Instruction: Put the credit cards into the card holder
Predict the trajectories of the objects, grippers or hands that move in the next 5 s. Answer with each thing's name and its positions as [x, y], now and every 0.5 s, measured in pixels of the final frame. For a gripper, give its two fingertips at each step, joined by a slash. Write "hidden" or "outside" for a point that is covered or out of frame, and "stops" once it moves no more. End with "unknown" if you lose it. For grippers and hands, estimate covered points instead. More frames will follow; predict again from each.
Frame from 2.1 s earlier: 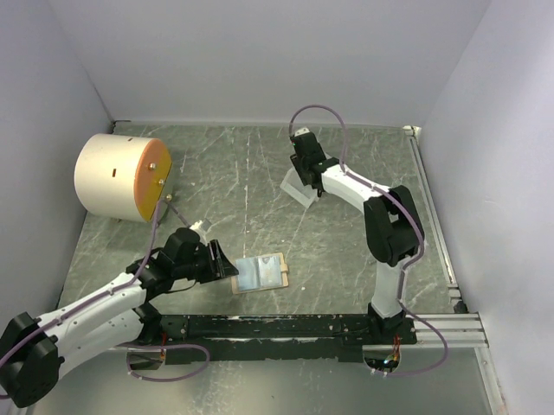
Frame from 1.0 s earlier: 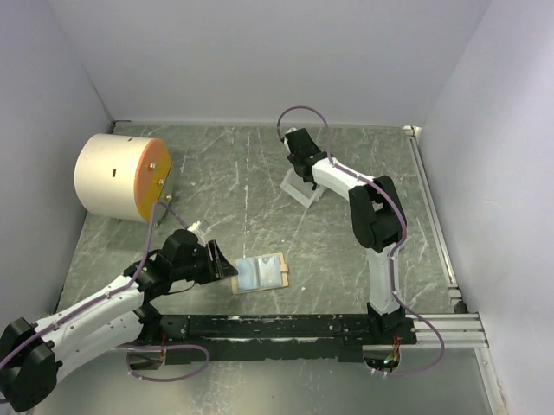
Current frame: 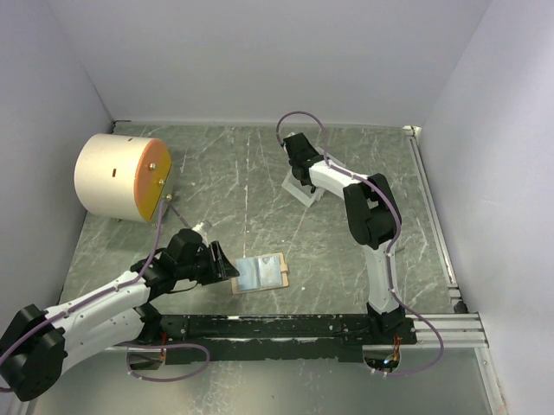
grey credit card with black stripe: hidden hidden hidden hidden hidden hidden hidden [287, 188] [278, 216] [269, 245] [264, 263]
robot's right gripper: [318, 173]/[325, 166] [318, 172]/[326, 166] [318, 172]/[326, 165] [318, 171]/[325, 165] [319, 168]/[324, 164] [318, 167]/[319, 166] [312, 159]/[313, 158] [287, 187]/[288, 187] [273, 233]/[274, 233] [269, 251]/[270, 251] [266, 261]/[267, 261]

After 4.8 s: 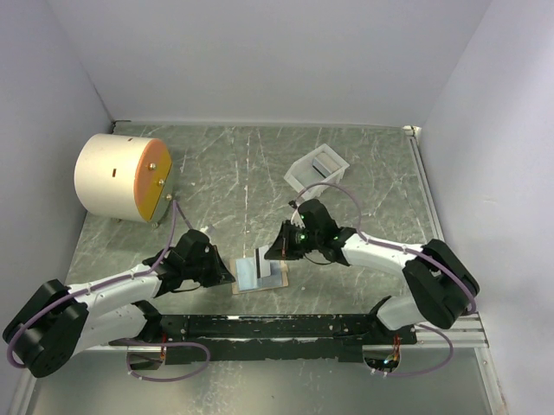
grey credit card with black stripe: [264, 262] [264, 264] [263, 267] [263, 269] [262, 270] [261, 271] [260, 272] [258, 273] [256, 273] [253, 273] [249, 273]
robot's right gripper: [265, 256]/[266, 257] [266, 262]/[266, 262] [265, 262]/[266, 262] [266, 264]/[266, 264] [264, 266]/[265, 266] [263, 266]/[264, 266] [262, 265]/[268, 265] [261, 269]/[269, 269] [255, 272]/[264, 271] [252, 274]/[261, 274] [248, 277]/[255, 276]

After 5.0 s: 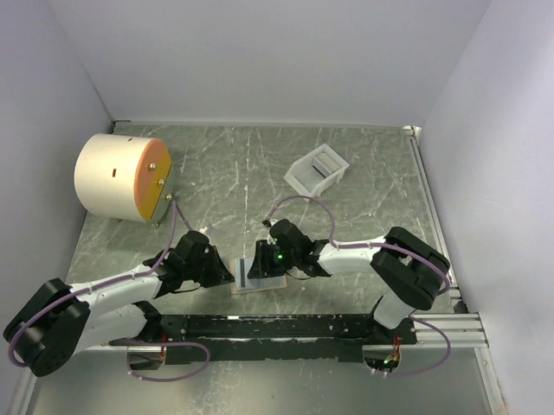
tan card holder: [259, 273] [256, 275] [254, 276] [254, 276] [254, 276] [252, 275] [249, 274] [242, 274] stops
grey credit card with black stripe: [249, 272] [246, 274] [244, 275] [244, 275] [243, 275] [241, 274] [239, 273] [231, 273] stops
robot's left gripper: [234, 279]/[234, 279] [216, 264]/[222, 261] [217, 269]/[225, 265] [215, 271]/[222, 266] [217, 273]/[224, 269] [216, 275]/[224, 270] [213, 274]/[221, 268] [205, 262]/[215, 254] [203, 265]/[214, 257] [208, 271]/[220, 262] [223, 261]/[231, 251]
robot's right gripper: [248, 276]/[256, 276] [239, 276]/[246, 274] [251, 262]/[261, 253] [281, 273]/[286, 261] [279, 278]/[282, 265] [279, 278]/[281, 265] [274, 273]/[275, 268] [263, 270]/[264, 265] [261, 269]/[262, 267] [256, 266]/[257, 263] [247, 262]/[248, 260]

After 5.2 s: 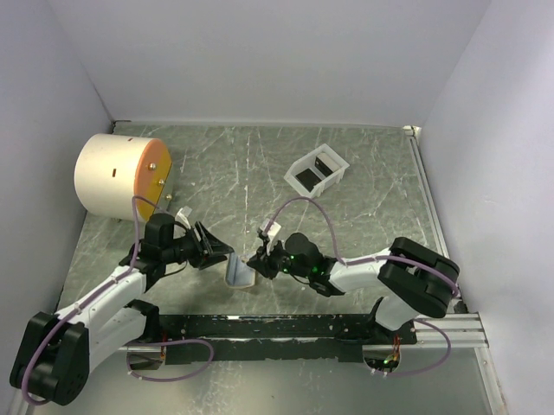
robot's left gripper: [226, 257]/[232, 249] [225, 260]/[231, 253] [225, 260]/[232, 253] [228, 260]/[235, 252] [243, 264]/[250, 258] [243, 259]/[251, 254] [242, 262]/[243, 261] [244, 265]/[245, 265] stops
robot's right gripper: [247, 263]/[249, 260] [246, 265]/[256, 255] [251, 261]/[263, 254] [262, 261]/[271, 256] [271, 264]/[279, 260] [272, 260]/[282, 257] [273, 261]/[282, 259] [265, 268]/[273, 268] [263, 266]/[270, 266] [256, 266]/[262, 266] [256, 267]/[263, 267]

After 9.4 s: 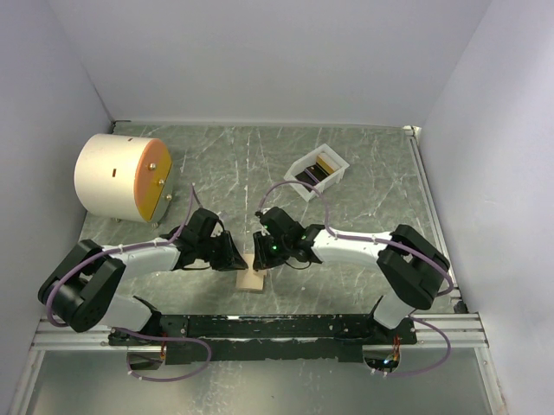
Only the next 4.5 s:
robot's left gripper: [244, 267]/[246, 266] [244, 267]/[246, 266] [244, 267]/[246, 266] [244, 267]/[246, 266] [244, 267]/[247, 266] [244, 267]/[247, 266] [245, 267]/[247, 266] [238, 264]/[245, 261] [219, 236]/[241, 230] [202, 219]/[224, 220]
robot's right gripper: [254, 267]/[259, 266] [256, 267]/[260, 266] [255, 268]/[258, 267] [254, 270]/[257, 269] [254, 270]/[256, 269] [255, 269]/[256, 269] [255, 270]/[257, 270] [254, 267]/[258, 266] [256, 243]/[278, 237] [276, 220]/[307, 218]

